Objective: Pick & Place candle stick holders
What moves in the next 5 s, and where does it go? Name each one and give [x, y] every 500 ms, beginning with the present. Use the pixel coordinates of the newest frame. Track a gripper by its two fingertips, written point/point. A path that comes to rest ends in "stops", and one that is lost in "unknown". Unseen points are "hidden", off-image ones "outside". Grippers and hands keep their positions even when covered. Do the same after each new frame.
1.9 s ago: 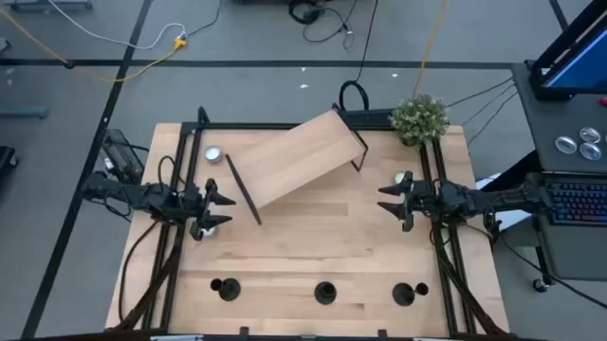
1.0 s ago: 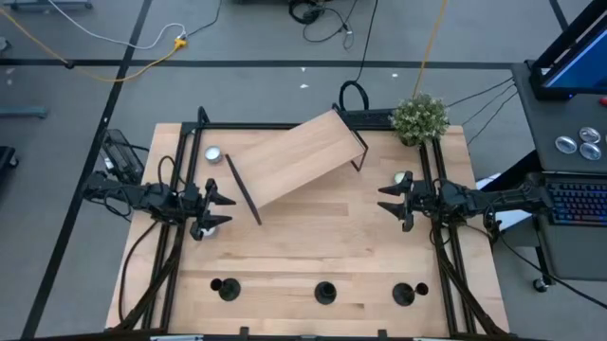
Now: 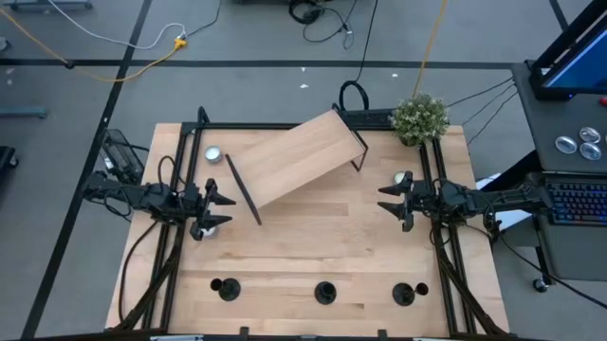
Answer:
robot's left gripper: [236, 204]/[232, 218] [234, 200]/[231, 213] [224, 187]/[217, 197] [213, 153]/[215, 164] [196, 116]/[208, 124] [190, 116]/[205, 119] [184, 115]/[199, 116] [192, 118]/[207, 118] [203, 125]/[221, 124] [197, 132]/[220, 131] [200, 137]/[222, 137]

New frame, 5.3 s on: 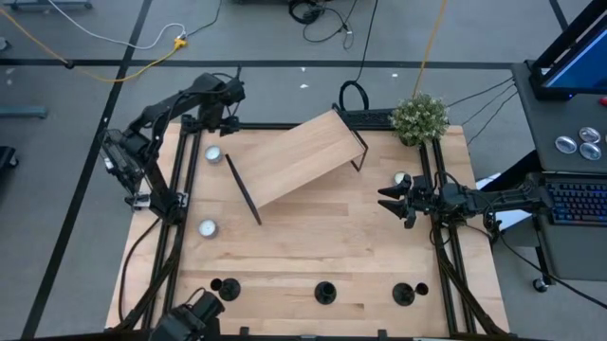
robot's left gripper: [196, 137]/[218, 138] [196, 143]/[218, 144] [199, 157]/[220, 158] [203, 154]/[223, 154] [202, 154]/[222, 153] [202, 154]/[221, 152] [203, 155]/[223, 153] [207, 155]/[226, 153] [208, 156]/[227, 153] [210, 155]/[225, 153] [213, 152]/[229, 150]

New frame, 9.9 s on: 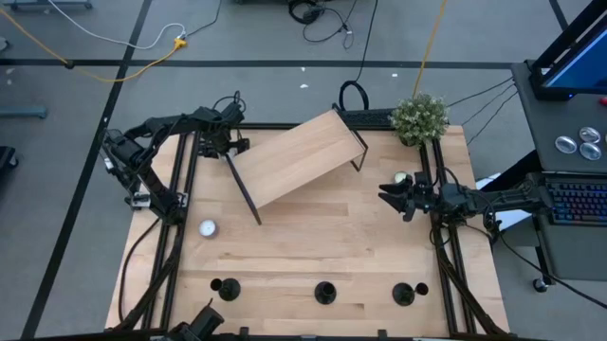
white tealight candle in silver cup: [227, 154] [226, 152] [225, 150] [224, 137] [225, 115] [234, 128] [245, 151] [254, 166] stops
robot's left gripper: [219, 159]/[239, 158] [220, 156]/[236, 155] [219, 155]/[234, 154] [218, 142]/[233, 139] [220, 109]/[236, 107] [231, 126]/[247, 128] [243, 152]/[260, 158] [244, 162]/[260, 170] stops

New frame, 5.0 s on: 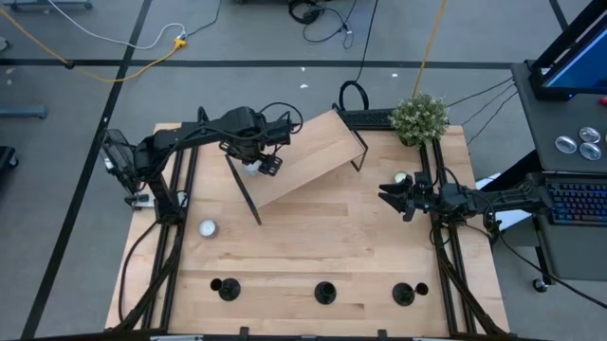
robot's left gripper: [242, 159]/[259, 168] [241, 157]/[258, 167] [237, 156]/[255, 163] [239, 184]/[254, 190] [233, 205]/[245, 210] [205, 223]/[217, 225] [189, 226]/[209, 229] [190, 232]/[213, 235] [196, 231]/[219, 234] [196, 228]/[220, 229] [195, 229]/[220, 228]

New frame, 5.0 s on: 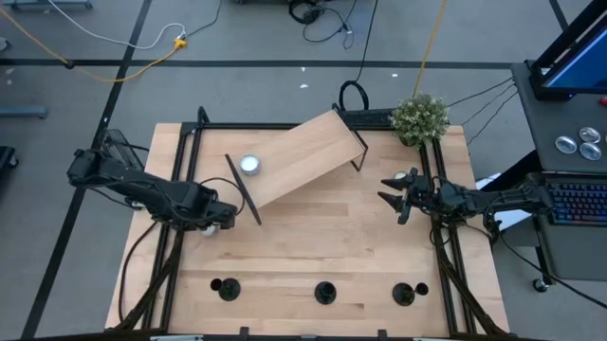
white tealight candle in silver cup: [208, 228] [208, 228] hidden hidden hidden hidden hidden hidden [220, 216] [242, 203] [259, 193]
robot's left gripper: [195, 229]/[220, 228] [185, 239]/[209, 237] [191, 233]/[214, 228] [193, 229]/[216, 222] [201, 220]/[224, 214] [203, 224]/[222, 219] [206, 222]/[223, 218] [213, 224]/[230, 222] [212, 215]/[231, 216] [229, 206]/[247, 208] [257, 183]/[274, 191]

